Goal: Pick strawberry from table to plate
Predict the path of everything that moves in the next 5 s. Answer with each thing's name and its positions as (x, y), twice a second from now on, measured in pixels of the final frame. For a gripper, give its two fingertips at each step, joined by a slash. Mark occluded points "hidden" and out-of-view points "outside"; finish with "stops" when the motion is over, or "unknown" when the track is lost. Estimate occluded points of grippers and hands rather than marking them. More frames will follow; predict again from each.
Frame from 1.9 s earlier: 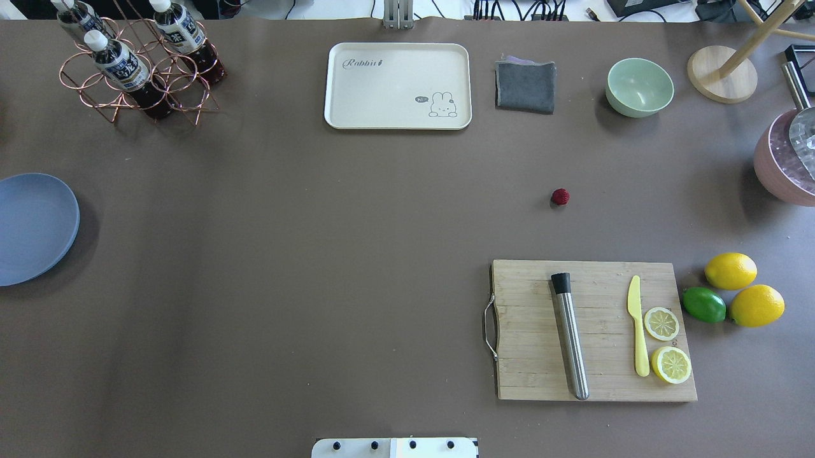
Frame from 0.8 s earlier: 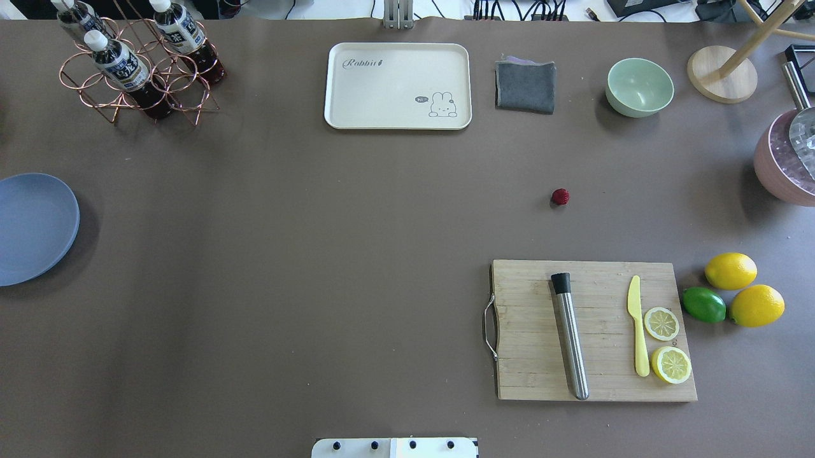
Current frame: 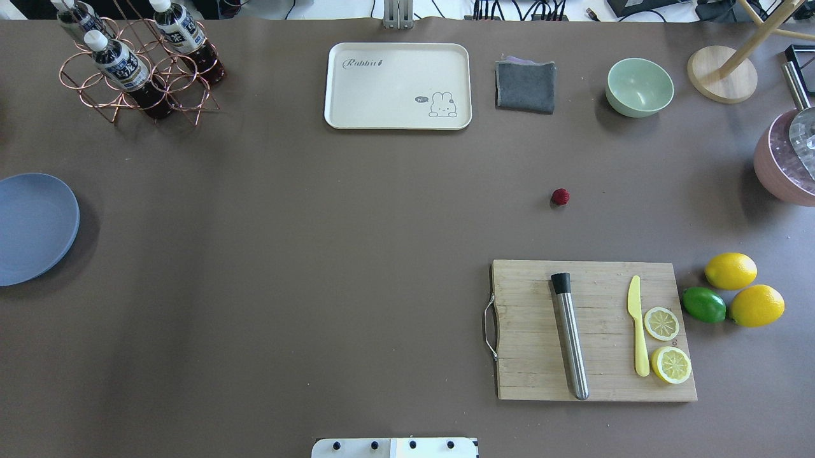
blue plate: (15, 229) (15, 229) (15, 229) (15, 229) (15, 229) (15, 229) (15, 229) (11, 233) (63, 225) (131, 214) (199, 202)
robot's left gripper: outside outside outside outside outside outside outside outside outside (23, 203)/(25, 203) (139, 213)/(141, 213)
robot's right gripper: outside outside outside outside outside outside outside outside outside (794, 165)/outside (674, 180)/(716, 171)

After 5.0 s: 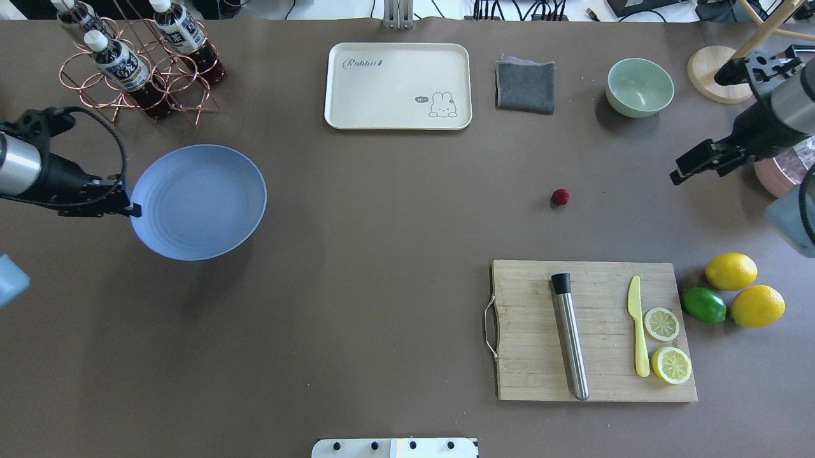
blue plate: (199, 202) (271, 228) (343, 254) (401, 274) stops
red strawberry: (560, 197) (560, 197) (560, 197) (560, 197) (560, 197) (544, 184) (497, 191) (430, 235) hidden hidden hidden
robot's left gripper: (139, 213)/(141, 213) (265, 233)/(267, 232) (330, 276)/(332, 275) (344, 294)/(346, 293) (345, 295)/(347, 294) (331, 297)/(358, 284) (264, 237)/(300, 222) (166, 197)/(204, 190) (140, 193)/(179, 188) (134, 196)/(173, 191) (131, 195)/(170, 189)
robot's right gripper: (674, 180)/(716, 171) (597, 188)/(640, 180) (564, 191)/(605, 184) (548, 199)/(586, 191) (546, 204)/(575, 198) (542, 190)/(556, 187) (486, 184)/(501, 183) (418, 242)/(434, 242) (395, 279)/(411, 278) (394, 281)/(411, 280) (384, 275)/(427, 272)

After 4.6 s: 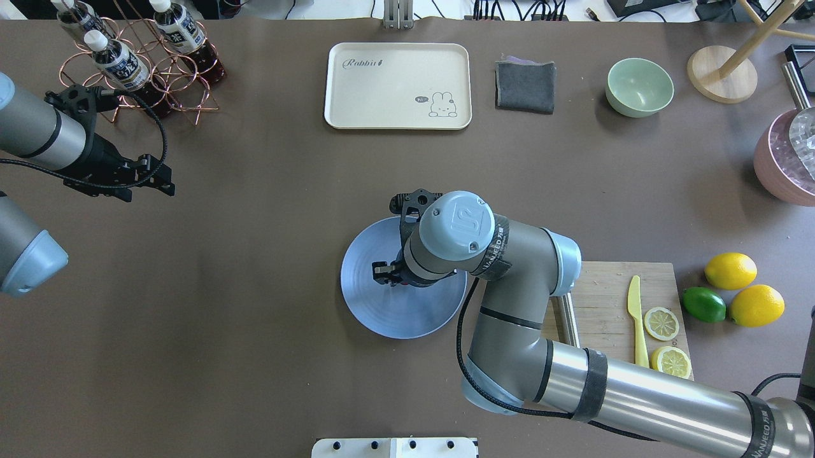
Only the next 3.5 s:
robot's left gripper: (133, 197)/(172, 191) (129, 194)/(169, 187) (48, 161)/(90, 158) outside outside outside stops
robot's right gripper: (393, 282)/(413, 280) (384, 269)/(431, 266) (490, 190)/(539, 189) (695, 150)/(741, 142) outside outside outside outside

